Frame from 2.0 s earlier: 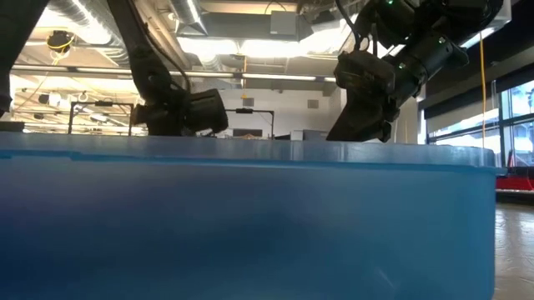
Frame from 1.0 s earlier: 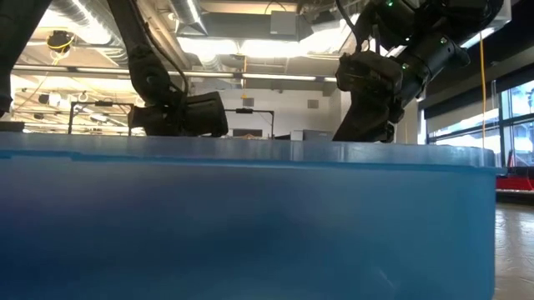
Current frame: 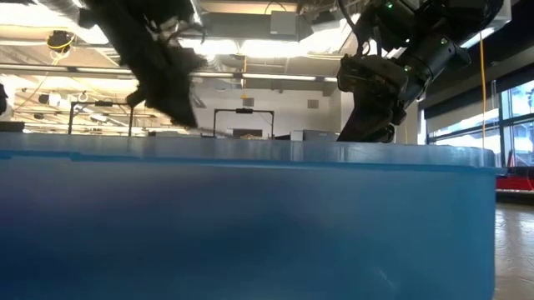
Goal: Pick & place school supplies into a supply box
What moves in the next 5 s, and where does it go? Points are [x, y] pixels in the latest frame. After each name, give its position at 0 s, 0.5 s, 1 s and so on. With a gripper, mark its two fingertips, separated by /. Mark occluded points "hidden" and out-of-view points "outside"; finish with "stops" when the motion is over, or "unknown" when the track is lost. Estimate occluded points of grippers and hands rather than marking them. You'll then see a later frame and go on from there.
translucent blue supply box: [225, 223] [225, 223] [225, 223] [225, 223] [224, 223] [218, 222] [207, 221] [197, 216] [184, 209] [169, 202] [160, 206]
wooden pencil with eraser: [195, 128] [157, 47] [171, 7] hidden hidden hidden hidden [146, 163] [138, 163] [125, 163] hidden
robot's left gripper: [192, 130]/[192, 130] [173, 52]/[173, 52] [81, 1]/outside [5, 161]/[1, 158] [21, 185]/outside [87, 186]/[80, 177] [67, 193]/[64, 190] [63, 199]/[60, 195] [35, 217]/[30, 214] [7, 230]/outside outside
robot's right gripper: [336, 148]/[338, 154] [337, 149]/[338, 155] [333, 147]/[337, 154] [333, 148]/[337, 155] [338, 140]/[339, 150] [362, 210]/[357, 213] [320, 213]/[316, 213] [294, 182]/[292, 180] [282, 161]/[281, 159] [273, 138]/[272, 139] [276, 122]/[272, 122]

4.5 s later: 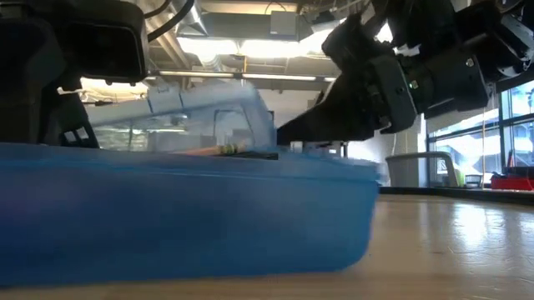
translucent blue supply box: [169, 202] [160, 206] [151, 210] [146, 212] [146, 212] [146, 212] [146, 212] [146, 212] [146, 212] [142, 211] [135, 204]
robot's left gripper: [7, 230]/outside outside outside outside outside outside outside outside outside outside outside
robot's right gripper: [273, 138]/[272, 139] [276, 122]/[272, 122] [277, 125]/[273, 125] [277, 128]/[273, 127] [275, 131]/[273, 132] [275, 131]/[273, 132] [275, 131]/[273, 132] [275, 131]/[273, 132] [275, 131]/[273, 133] [275, 132]/[273, 134] [280, 145]/[281, 152]

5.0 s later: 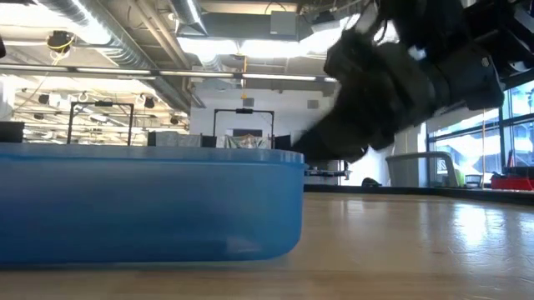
translucent blue supply box: [135, 204] [145, 207] [154, 209] [160, 197] [165, 176] [169, 158] [168, 155] [165, 157] [164, 157] [163, 155] [156, 154]
robot's right gripper: [280, 145]/[281, 152] [307, 204]/[311, 208] [305, 221]/[304, 217] [271, 189]/[271, 184] [257, 156]/[259, 156] [234, 89]/[231, 100] [215, 92]/[212, 104] [215, 92]/[212, 105] [215, 92]/[212, 104] [217, 86]/[213, 100] [239, 72]/[226, 90]

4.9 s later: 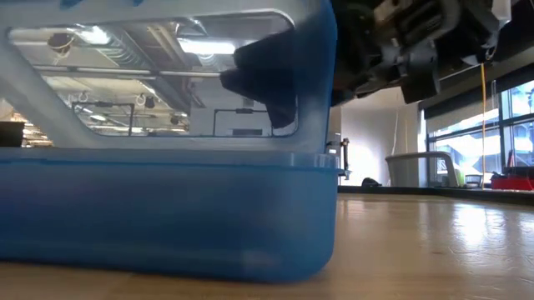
translucent blue supply box: [156, 150] [157, 172] [159, 190] [160, 190] [161, 190] [166, 188] [159, 189] [154, 189] [152, 188] stops
robot's left gripper: outside outside [20, 122]/outside outside [17, 148]/outside outside [4, 174]/outside [0, 175]/outside [8, 146]/outside [10, 101]/outside [95, 42]/[80, 13]
robot's right gripper: [232, 66]/[220, 84] [252, 111]/[239, 125] [265, 140]/[250, 152] [253, 151]/[243, 158] [271, 178]/[257, 180] [266, 178]/[254, 180] [269, 175]/[256, 179] [266, 168]/[253, 173] [249, 138]/[237, 146] [241, 55]/[231, 70] [269, 3]/[257, 25]

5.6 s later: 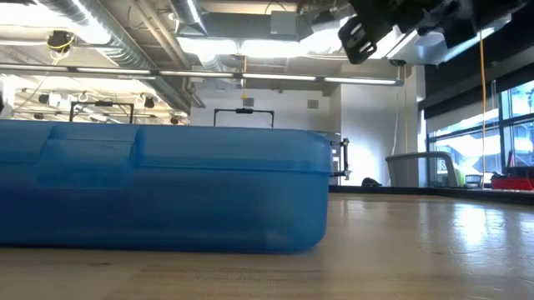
robot's left gripper: outside outside [188, 10]/outside [139, 39]/[133, 24] [146, 74]/[140, 62] [150, 85]/[146, 76] stops
robot's right gripper: outside/[345, 0] outside/[381, 4] outside [367, 6]/[357, 21] [357, 18]/[350, 31] [382, 37]/[374, 49] [397, 40]/[389, 52] [410, 47]/[406, 58] [405, 86]/[405, 95] [405, 91]/[405, 99] [405, 91]/[405, 99]

